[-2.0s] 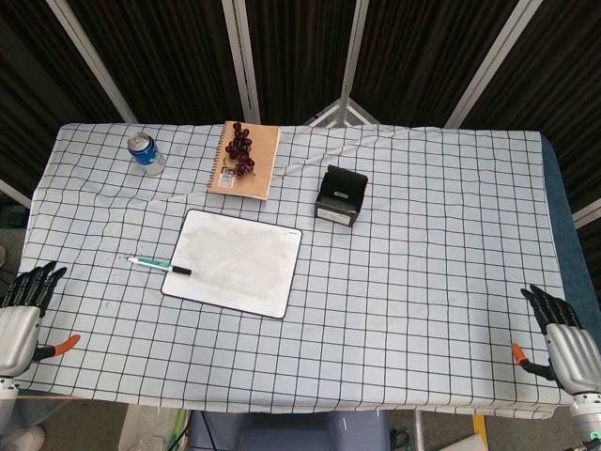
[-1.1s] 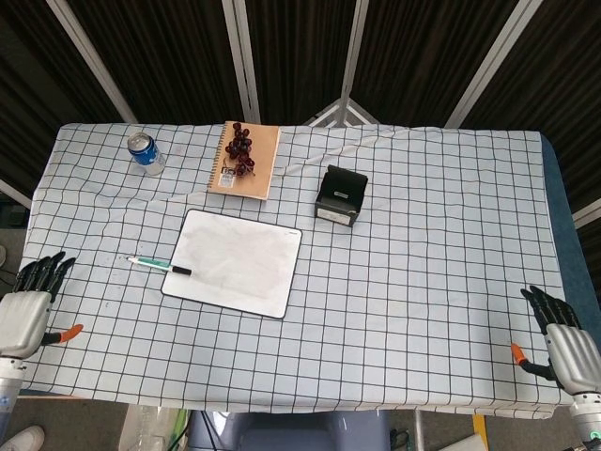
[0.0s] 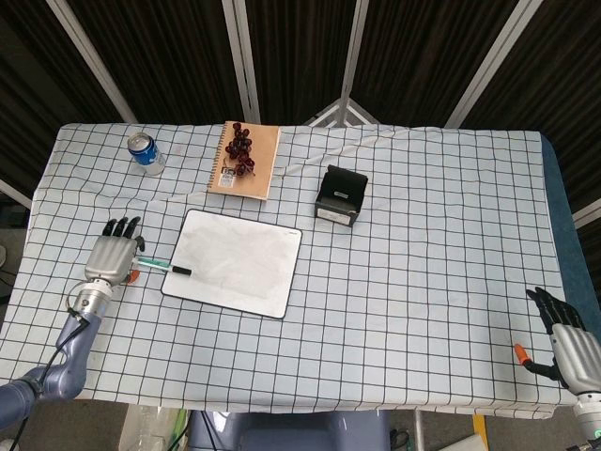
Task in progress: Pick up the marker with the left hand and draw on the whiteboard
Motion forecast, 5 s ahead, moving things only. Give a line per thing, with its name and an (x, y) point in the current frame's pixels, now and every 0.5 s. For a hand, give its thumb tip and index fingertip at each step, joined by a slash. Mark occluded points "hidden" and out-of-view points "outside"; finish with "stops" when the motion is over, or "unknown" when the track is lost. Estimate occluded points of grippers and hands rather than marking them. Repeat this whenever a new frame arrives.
green and white marker with black cap: (159, 265) (159, 265) (159, 266) (166, 255) (204, 241) (246, 248) (255, 253) (253, 251) (238, 240) (226, 216) (247, 232)
left robot hand: (138, 272)/(142, 250) (155, 272)/(159, 256) (158, 272)/(161, 260) (165, 259)/(167, 250) (205, 247)/(205, 237) (246, 254)/(245, 244) (255, 259)/(254, 249) (253, 257)/(253, 248) (238, 245)/(239, 235) (225, 222)/(226, 212) (246, 238)/(247, 228)

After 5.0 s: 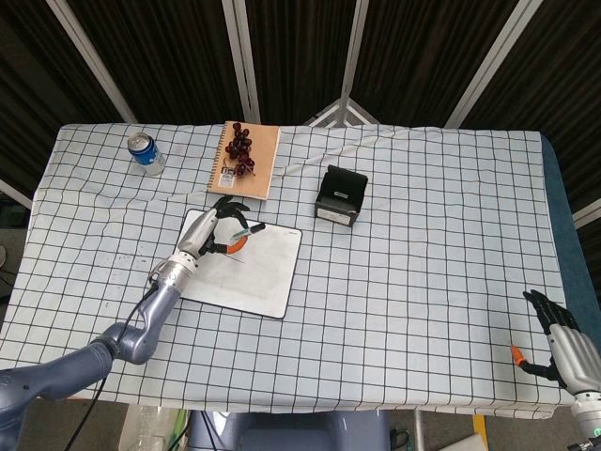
green and white marker with black cap: (247, 232) (255, 241) (243, 244) (220, 237) (213, 222) (241, 231) (253, 240) (253, 242) (256, 229) (229, 227) (171, 258)
left robot hand: (246, 238)/(247, 228) (254, 246)/(255, 236) (241, 249)/(241, 240) (218, 243)/(218, 234) (213, 230)/(211, 219) (240, 238)/(239, 228) (253, 246)/(252, 237) (253, 248)/(252, 238) (255, 237)/(254, 226) (228, 232)/(229, 223) (168, 263)/(169, 253)

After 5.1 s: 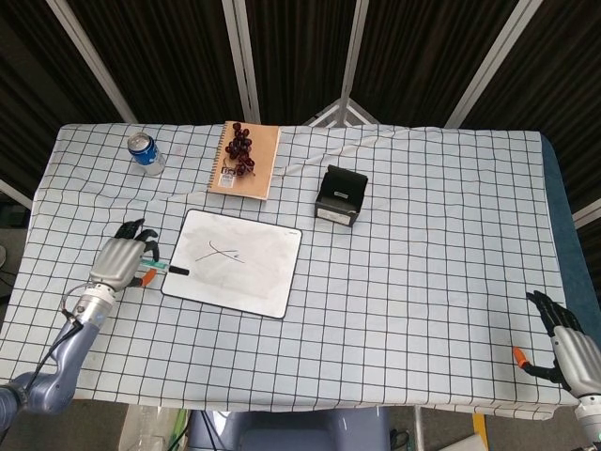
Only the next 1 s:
green and white marker with black cap: (158, 266) (143, 285) (137, 300)
left robot hand: (155, 271)/(156, 260) (135, 285)/(137, 263) (130, 299)/(125, 237)

